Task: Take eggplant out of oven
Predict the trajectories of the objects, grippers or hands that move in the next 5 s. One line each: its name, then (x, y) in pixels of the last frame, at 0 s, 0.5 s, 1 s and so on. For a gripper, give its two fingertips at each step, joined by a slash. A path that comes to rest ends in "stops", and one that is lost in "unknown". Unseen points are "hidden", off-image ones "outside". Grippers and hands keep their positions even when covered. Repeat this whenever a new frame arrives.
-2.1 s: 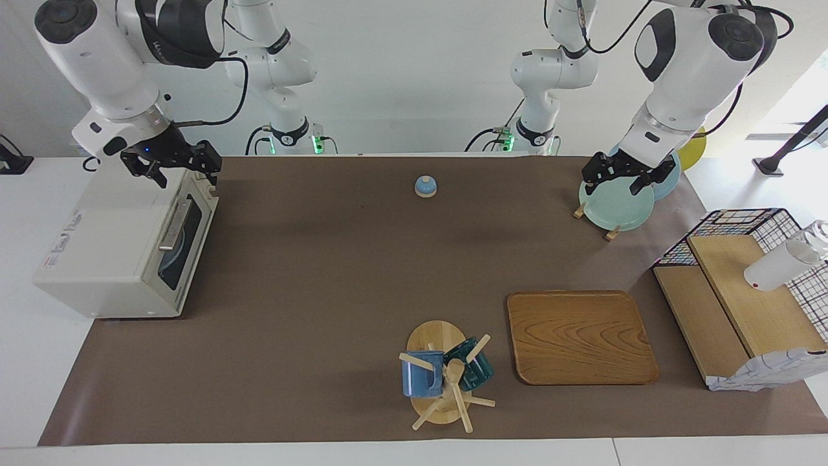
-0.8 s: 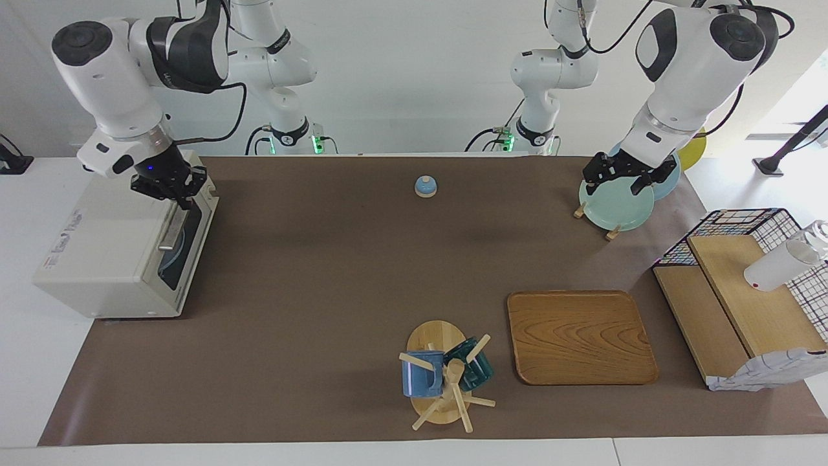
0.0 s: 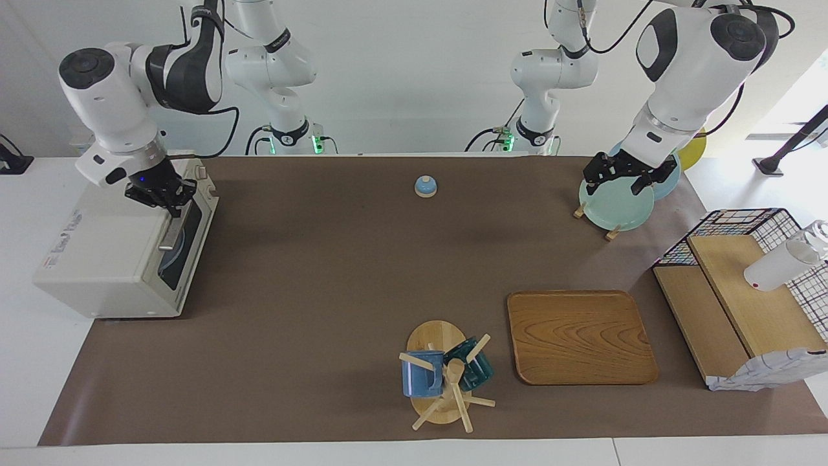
toaster oven door: (185, 243) (185, 243) (186, 243) (193, 244) (211, 250) (222, 257) (225, 260) stops
robot's right gripper: (176, 214)/(177, 214) (172, 221)/(172, 221) (173, 222)/(174, 222) (205, 228)/(205, 228) (236, 242)/(236, 242) (256, 256)/(256, 256) (261, 262)/(262, 262) (281, 261)/(281, 261) (261, 245)/(282, 244) (218, 240)/(243, 239) (214, 249)/(238, 246)

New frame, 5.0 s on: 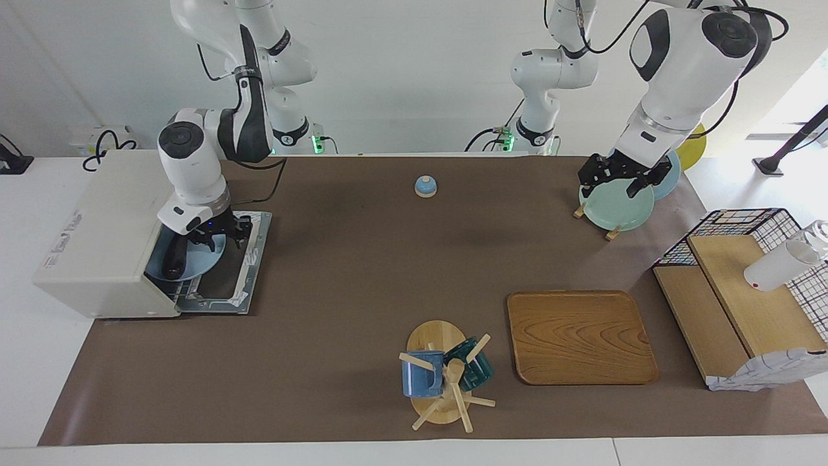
light blue plate: (185, 246) (206, 249) (281, 246) (353, 244) (387, 252) (421, 260) stops
dark purple eggplant: (176, 250) (195, 254) (273, 251) (351, 247) (389, 251) (427, 255) stops
robot's left gripper: (587, 195)/(629, 194) (587, 195)/(629, 194) (587, 196)/(629, 195) (592, 201)/(634, 200) (595, 214)/(636, 212) (590, 225)/(630, 222) (547, 238)/(585, 232) (466, 255)/(503, 250) (415, 261)/(449, 260) (402, 261)/(436, 260) (403, 260)/(434, 258)
robot's right gripper: (214, 249)/(238, 246) (229, 246)/(230, 245) (327, 232)/(328, 232) (413, 240)/(414, 239) (447, 247)/(448, 247) (445, 256)/(460, 254) (387, 257)/(393, 257) (317, 264)/(317, 264) (281, 265)/(281, 265) (265, 265)/(265, 265) (260, 263)/(261, 263)

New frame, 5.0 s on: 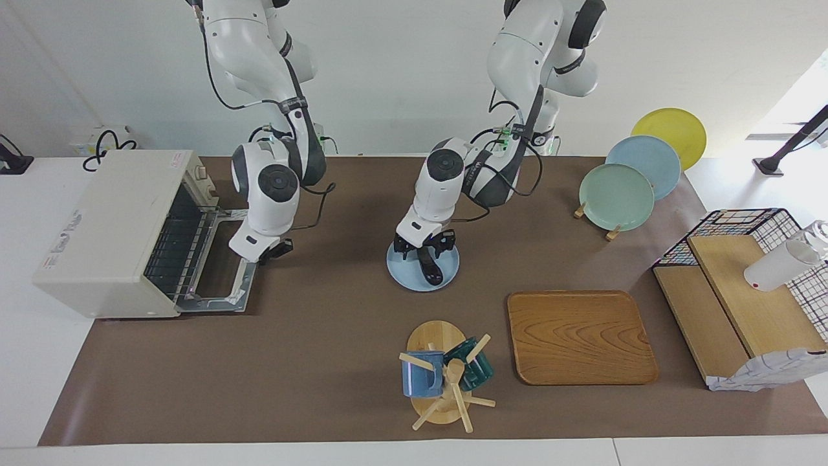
toaster oven door: (225, 259) (198, 246) (186, 243) stops
dark purple eggplant: (430, 259) (432, 263) (500, 283) (542, 305) (572, 327) (600, 348) stops
robot's left gripper: (403, 260)/(434, 258) (415, 262)/(426, 261) (474, 274)/(486, 272) (580, 317)/(592, 315) (592, 349)/(604, 347) (581, 345)/(611, 342) (586, 331)/(624, 326) (613, 260)/(656, 255) (616, 188)/(659, 183) (601, 183)/(644, 179) (603, 177)/(645, 173)
robot's right gripper: (260, 263)/(261, 263) (215, 235)/(215, 235) (192, 213)/(192, 213) (198, 184)/(202, 183) (182, 185)/(223, 183) (175, 182)/(221, 180) (170, 181)/(216, 179) (167, 182)/(213, 180) (167, 182)/(214, 180) (165, 181)/(212, 180) (159, 179)/(205, 178)

